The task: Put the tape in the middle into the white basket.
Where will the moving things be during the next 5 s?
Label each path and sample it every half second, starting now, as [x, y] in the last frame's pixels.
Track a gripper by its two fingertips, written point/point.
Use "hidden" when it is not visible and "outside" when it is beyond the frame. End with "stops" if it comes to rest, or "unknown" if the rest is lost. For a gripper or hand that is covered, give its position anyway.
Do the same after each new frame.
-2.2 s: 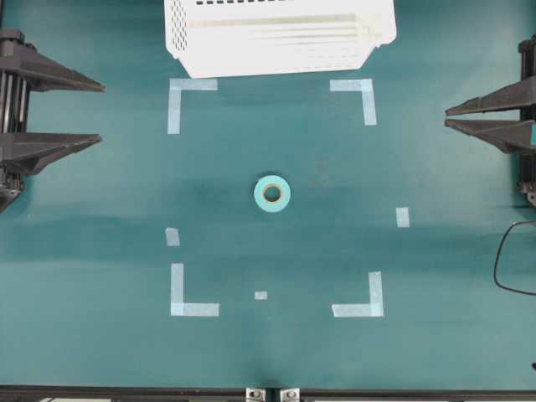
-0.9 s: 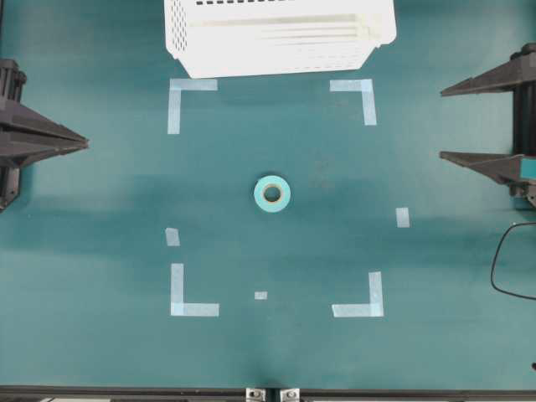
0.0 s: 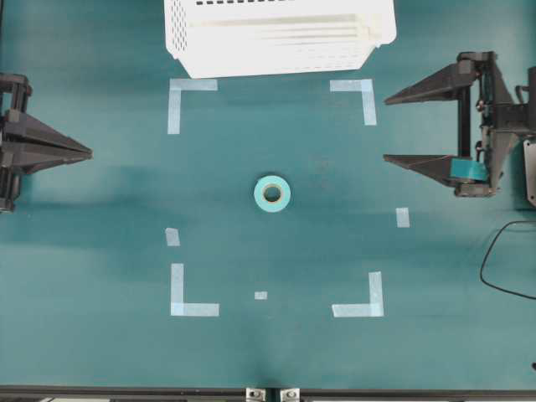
robot's left gripper: [92, 152]/[92, 152] [82, 152]/[82, 152] [75, 155]/[75, 155] [76, 156]/[76, 156] [76, 153]/[76, 153] stops
robot's right gripper: [394, 163]/[394, 96] [368, 167]/[369, 104] [348, 171]/[351, 111] [329, 176]/[333, 118] [315, 185]/[319, 130] [306, 194]/[309, 138] [295, 200]/[298, 146] [283, 208]/[286, 155] [279, 216]/[282, 164] [273, 217]/[277, 166] [270, 216]/[274, 166]

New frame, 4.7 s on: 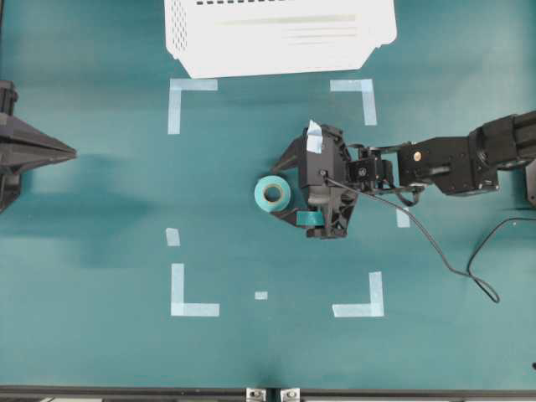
teal tape roll: [272, 193] [272, 193] [272, 193] [272, 193] [272, 191] [269, 185] [269, 150] [267, 127] [268, 93] [278, 43] [293, 10]
robot's right gripper: [272, 217]/[276, 167] [269, 217]/[272, 166] [266, 217]/[270, 166] [267, 213]/[271, 170] [268, 209]/[271, 174] [263, 205]/[265, 168] [266, 168]/[271, 129] [257, 144]/[263, 104] [257, 116]/[266, 77] [266, 61]/[280, 23] [282, 19]/outside

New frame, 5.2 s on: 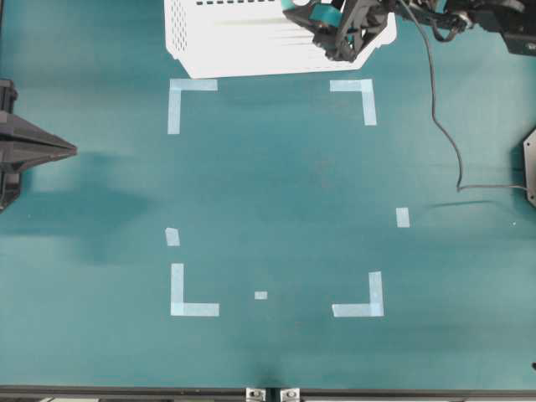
teal tape roll: [301, 0] [306, 8] [302, 38] stops
robot's right gripper: [288, 6]/outside [294, 5]/outside [291, 11]/outside [276, 58]/[297, 5] [267, 133]/[276, 74] [274, 159]/[279, 100] [313, 159]/[317, 99] [365, 161]/[367, 101] [417, 164]/[417, 104] [462, 167]/[462, 109] [464, 178]/[463, 122]

